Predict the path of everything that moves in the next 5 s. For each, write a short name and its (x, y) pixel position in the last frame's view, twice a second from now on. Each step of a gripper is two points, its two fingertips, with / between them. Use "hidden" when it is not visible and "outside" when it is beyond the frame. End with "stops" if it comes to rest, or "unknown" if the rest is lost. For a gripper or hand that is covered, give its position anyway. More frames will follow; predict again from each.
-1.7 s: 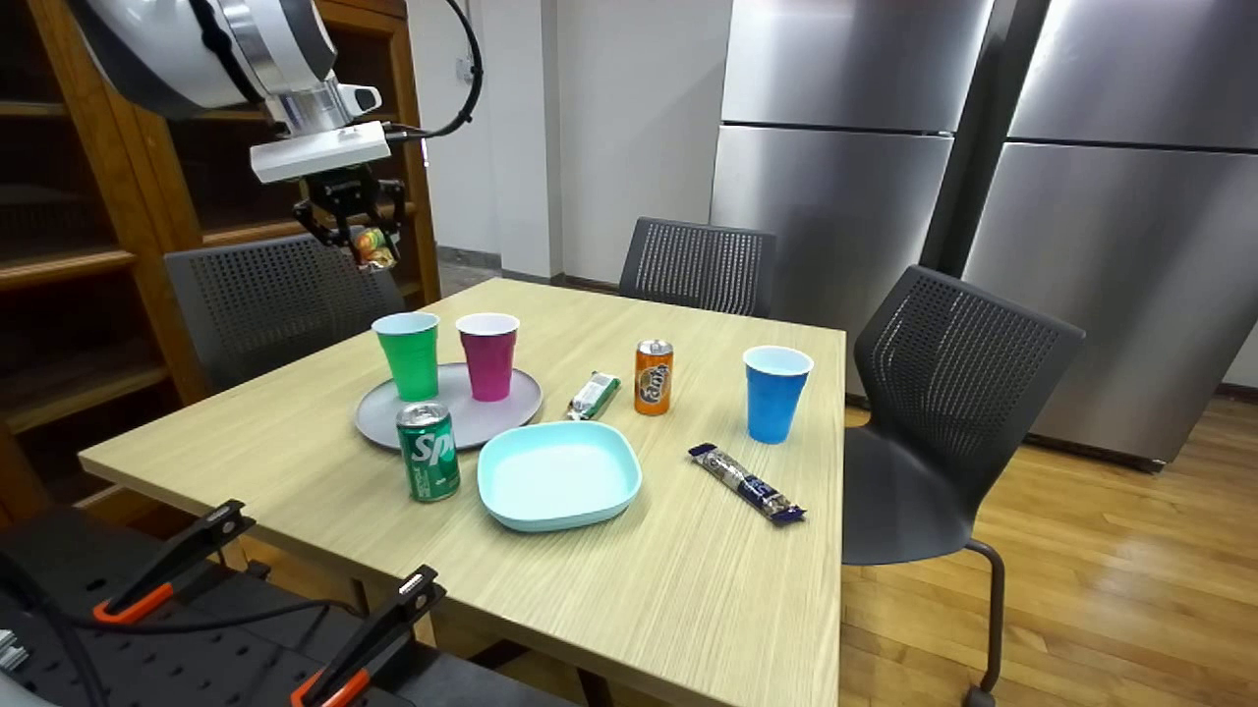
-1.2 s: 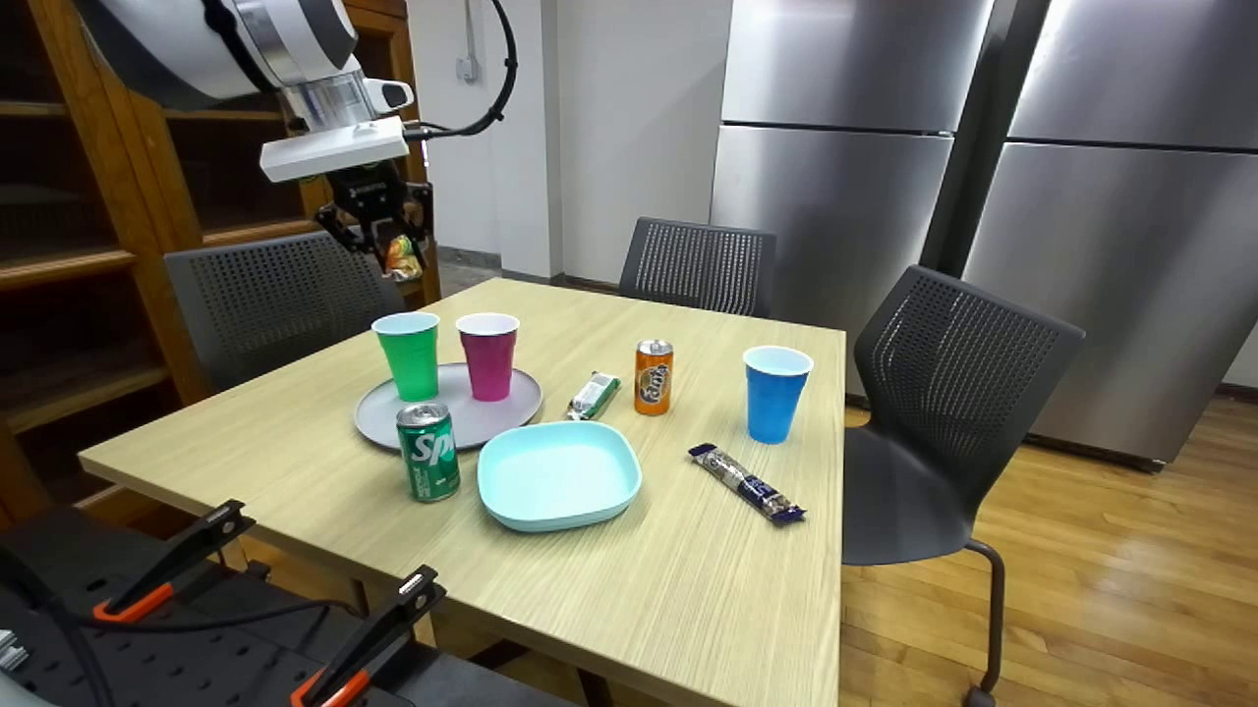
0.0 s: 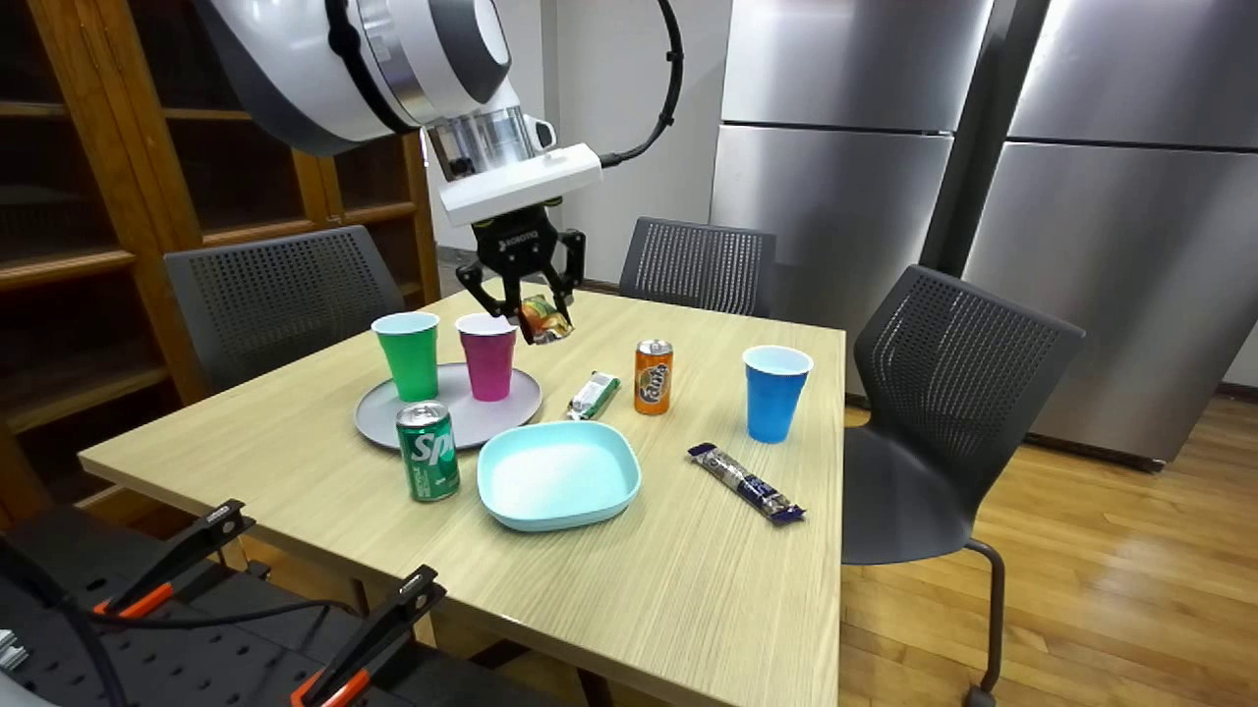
orange snack bar: (543, 318) (548, 362) (549, 387) (550, 410) (550, 430) (547, 433) (540, 450) (533, 470) (533, 476) stops
gripper: (564, 327)/(532, 341) (568, 372)/(535, 383) (568, 415)/(535, 425) (571, 436)/(539, 445) (568, 446)/(536, 454) (565, 446)/(533, 455) (556, 464)/(523, 474) (553, 476)/(516, 489) (574, 449)/(501, 476) (590, 428)/(515, 453) (613, 410)/(536, 432)

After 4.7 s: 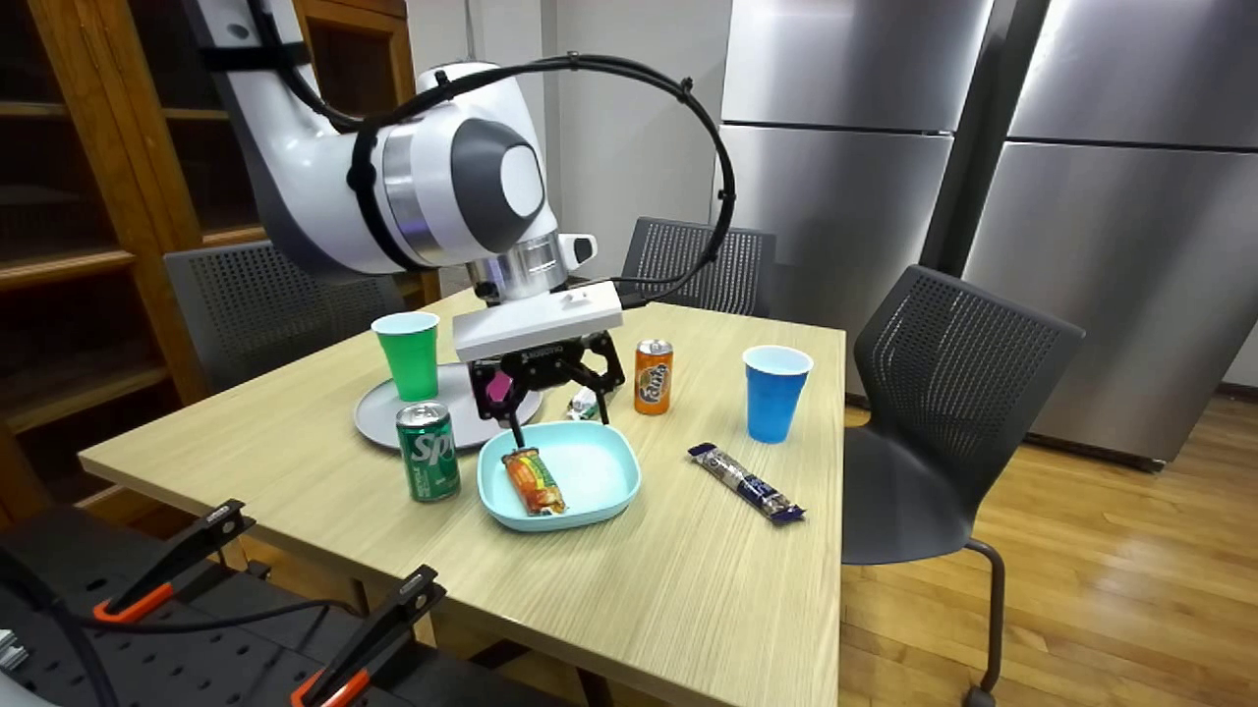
gripper: (599, 421)/(523, 444) (612, 410)/(535, 431) (612, 411)/(534, 432) (597, 401)/(521, 413) (593, 369)/(524, 375) (620, 365)/(556, 368) (620, 368)/(560, 370) (619, 374)/(559, 376) (618, 376)/(559, 377) (605, 381)/(547, 380) (606, 384)/(550, 379)

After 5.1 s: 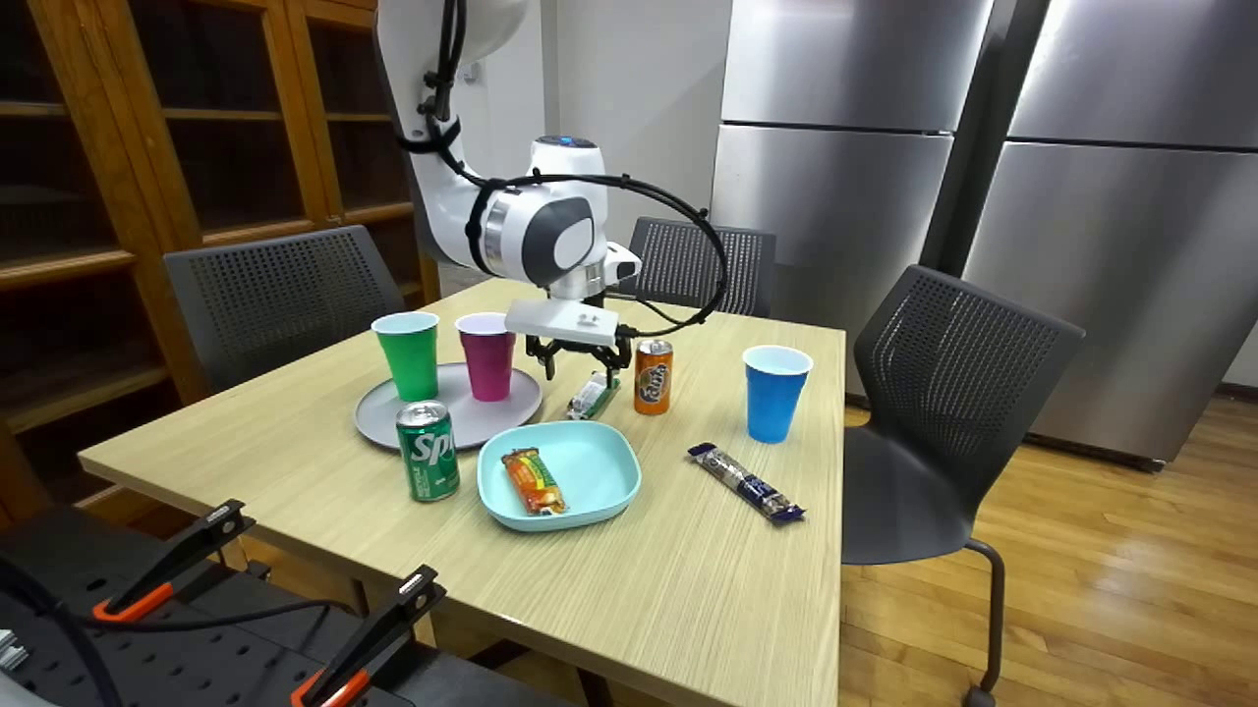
green and silver snack bar: (592, 397) (592, 397) (591, 397) (586, 396) (583, 393) (580, 389) (578, 392) (576, 411) (575, 421) (574, 431) (578, 441)
gripper: (608, 385)/(552, 380) (611, 393)/(556, 387) (611, 398)/(557, 392) (598, 402)/(570, 399) (595, 400)/(572, 398) (591, 392)/(568, 390) (591, 394)/(566, 392) (591, 416)/(564, 417) (589, 433)/(561, 436) stops

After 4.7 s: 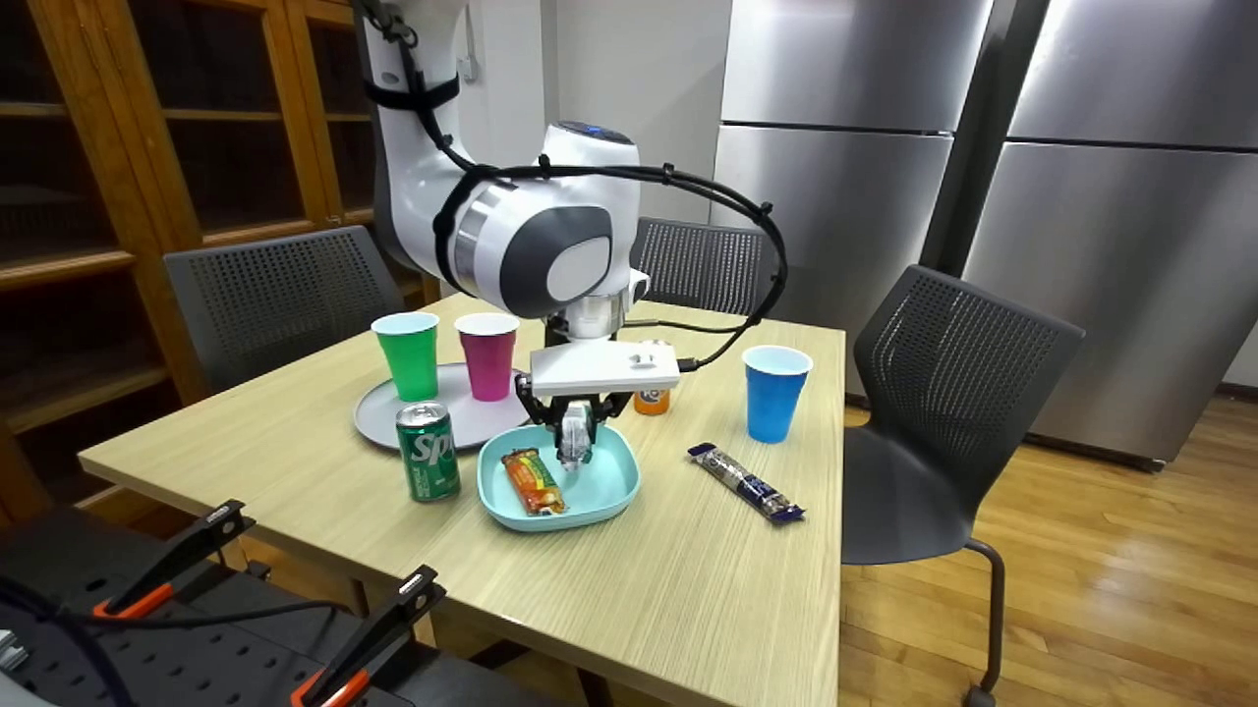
green and silver snack bar: (574, 434) (580, 445) (586, 456) (583, 462) (580, 469) stops
gripper: (587, 439)/(558, 444) (591, 446)/(561, 450) (600, 459)/(570, 464) (598, 455)/(568, 462) (593, 465)/(558, 473) (611, 449)/(541, 462) (639, 425)/(568, 430) (692, 411)/(620, 412) (710, 425)/(638, 425) stops

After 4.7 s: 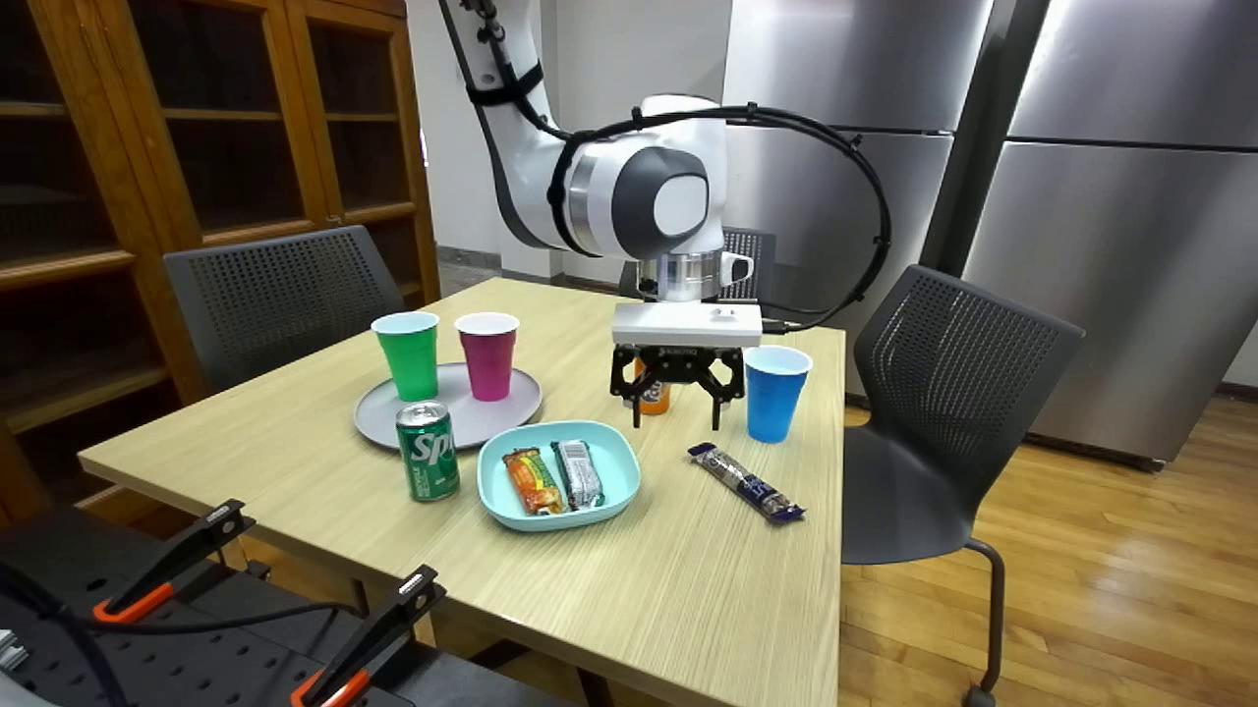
gripper: (712, 428)/(640, 428) (720, 431)/(647, 432) (754, 443)/(683, 451) (762, 454)/(699, 469) (764, 460)/(707, 479) (765, 464)/(710, 484) (765, 465)/(709, 484) (757, 473)/(712, 490) (746, 482)/(732, 488) (762, 485)/(749, 491) (749, 484)/(736, 490)

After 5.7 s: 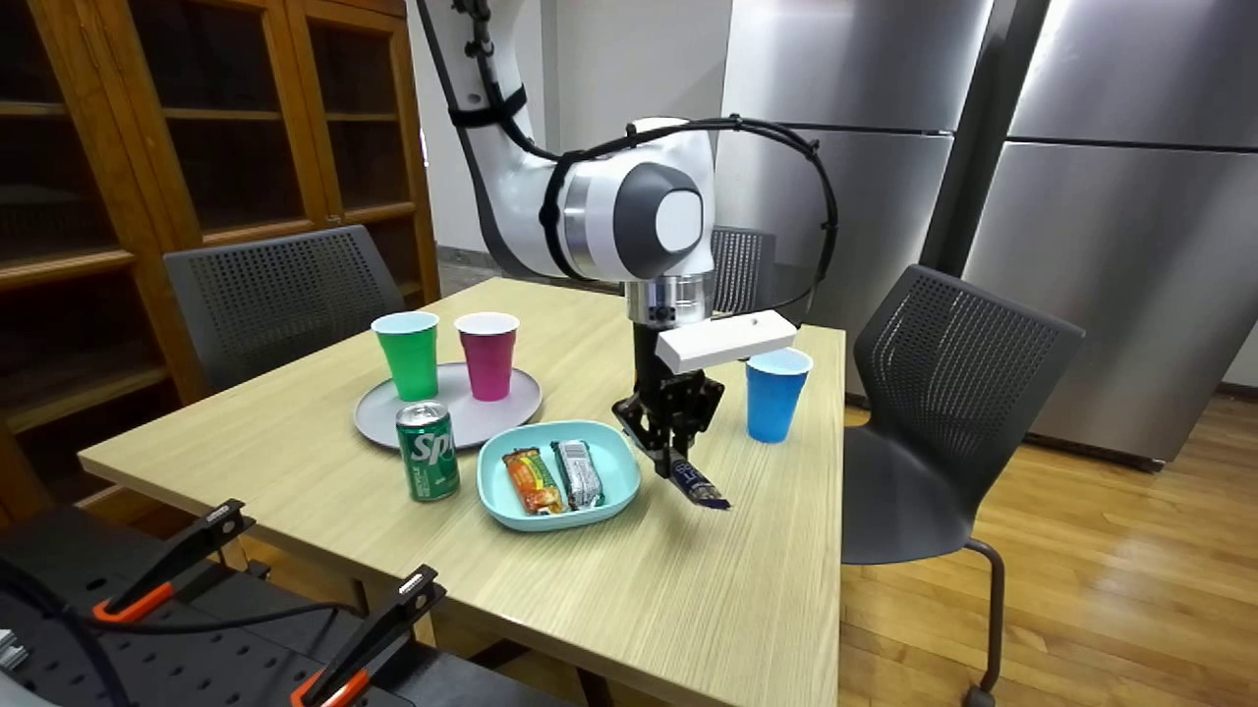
long dark blue snack bar: (672, 464) (624, 455) (584, 440) (579, 449) stops
gripper: (678, 471)/(665, 477) (630, 461)/(617, 468) (590, 447)/(578, 453) (579, 441)/(562, 451) (595, 423)/(552, 450) (619, 402)/(570, 434) (653, 373)/(601, 404) (660, 369)/(609, 400) (666, 361)/(615, 394) (692, 325)/(642, 358) (725, 308)/(674, 339)

